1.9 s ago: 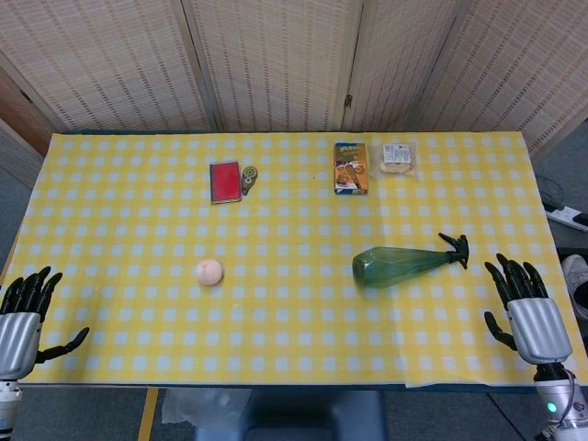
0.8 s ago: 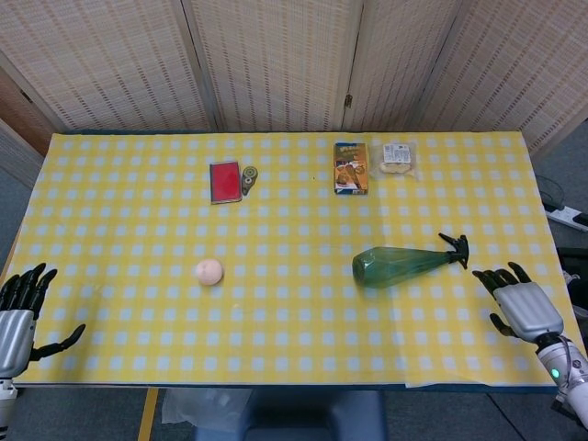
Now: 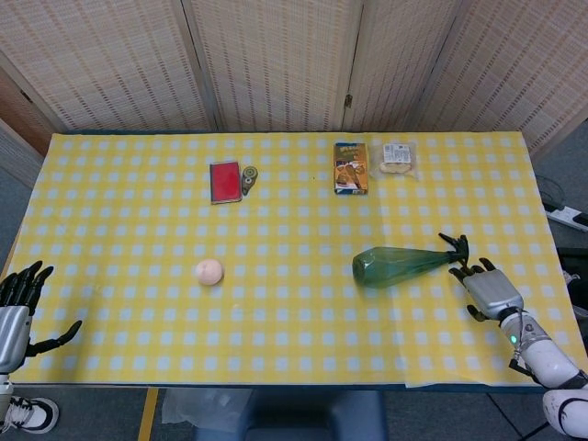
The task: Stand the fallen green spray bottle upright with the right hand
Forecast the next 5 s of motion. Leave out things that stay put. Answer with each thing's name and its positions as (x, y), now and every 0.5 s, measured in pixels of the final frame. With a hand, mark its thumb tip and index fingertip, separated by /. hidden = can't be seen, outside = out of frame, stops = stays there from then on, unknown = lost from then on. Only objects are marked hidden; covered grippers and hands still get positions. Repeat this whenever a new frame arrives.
green spray bottle: (405, 263) (404, 263) (393, 255) (364, 249) (354, 248) (347, 247) (350, 248) (358, 248) (388, 244) (423, 238) (425, 240)
left robot hand: (80, 322)/(51, 267) (79, 321)/(51, 266) (76, 320)/(48, 266) (73, 321)/(44, 266) (74, 321)/(45, 266) (73, 322)/(44, 266) (70, 324)/(40, 267) (70, 324)/(39, 268) (75, 323)/(46, 267) (78, 322)/(50, 266) (80, 322)/(51, 266)
right robot hand: (469, 307)/(450, 270) (460, 294)/(442, 259) (436, 275)/(422, 243) (401, 264)/(382, 230) (388, 268)/(368, 233) (337, 278)/(311, 242) (314, 286)/(290, 249) (325, 294)/(300, 258) (377, 300)/(352, 262) (439, 295)/(415, 256) (436, 260)/(423, 217)

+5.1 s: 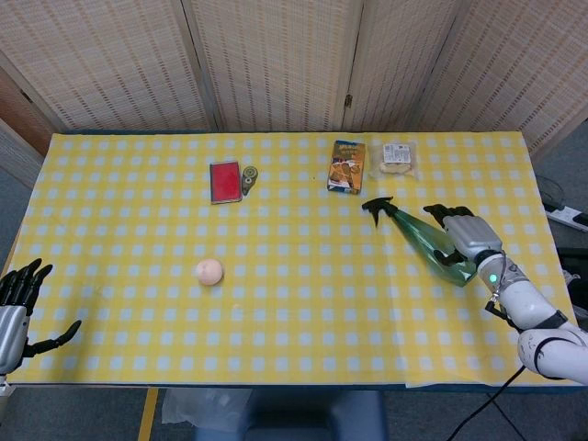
green spray bottle: (425, 241) (425, 241) (428, 240) (428, 240) (424, 239) (392, 226) (384, 212) (386, 226) (389, 238) (400, 244) (411, 252)
left robot hand: (80, 322)/(51, 266) (78, 324)/(51, 266) (71, 323)/(45, 266) (68, 320)/(41, 263) (67, 319)/(40, 263) (69, 320)/(42, 263) stops
right robot hand: (435, 253)/(424, 209) (426, 244)/(425, 203) (415, 239)/(419, 199) (404, 240)/(406, 203) (397, 234)/(397, 206) (373, 217)/(372, 189) (374, 207)/(369, 177) (379, 223)/(373, 195) (385, 237)/(379, 209) (402, 246)/(400, 217) (421, 257)/(422, 221)

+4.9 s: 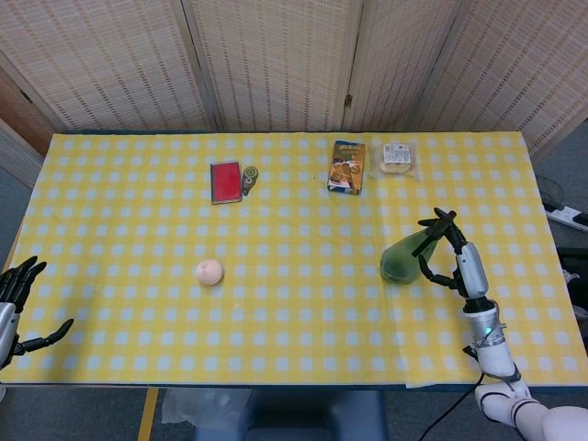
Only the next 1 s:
right robot hand: (420, 256)/(419, 222) (426, 258)/(432, 214) (440, 264)/(452, 218)

